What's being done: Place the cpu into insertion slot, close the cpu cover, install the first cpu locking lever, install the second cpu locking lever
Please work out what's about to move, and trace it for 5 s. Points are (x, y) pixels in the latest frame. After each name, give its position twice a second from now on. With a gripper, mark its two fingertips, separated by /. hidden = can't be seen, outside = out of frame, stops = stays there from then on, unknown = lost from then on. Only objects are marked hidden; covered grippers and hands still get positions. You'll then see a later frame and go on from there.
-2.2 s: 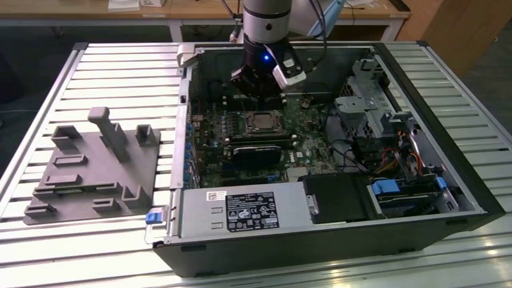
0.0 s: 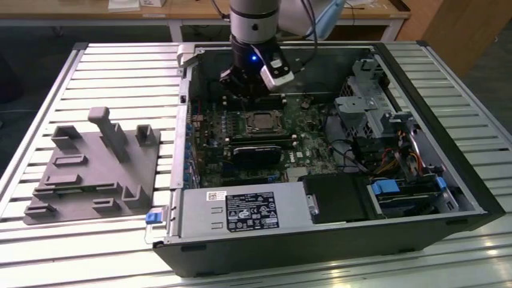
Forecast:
gripper: (251, 113)/(251, 113) (246, 113)/(246, 113) (240, 114)/(240, 114) (236, 114)/(236, 114) (235, 110)/(235, 110) (233, 104)/(233, 104) (232, 100)/(232, 100) (232, 100)/(232, 100) (235, 100)/(235, 100) (241, 100)/(241, 100) (248, 99)/(247, 99)

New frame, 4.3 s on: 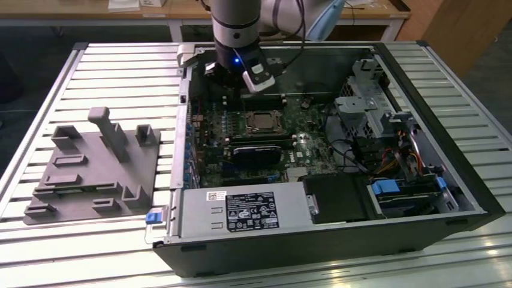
metal cpu locking lever: (243, 103) (247, 104) (251, 104) (255, 105) stops
gripper: (238, 100)/(238, 100) (245, 99)/(245, 99) (251, 99)/(251, 99) (252, 99)/(251, 99) (254, 99)/(254, 99) (259, 99)/(259, 99) (263, 99)/(263, 99) (264, 101)/(263, 101) stops

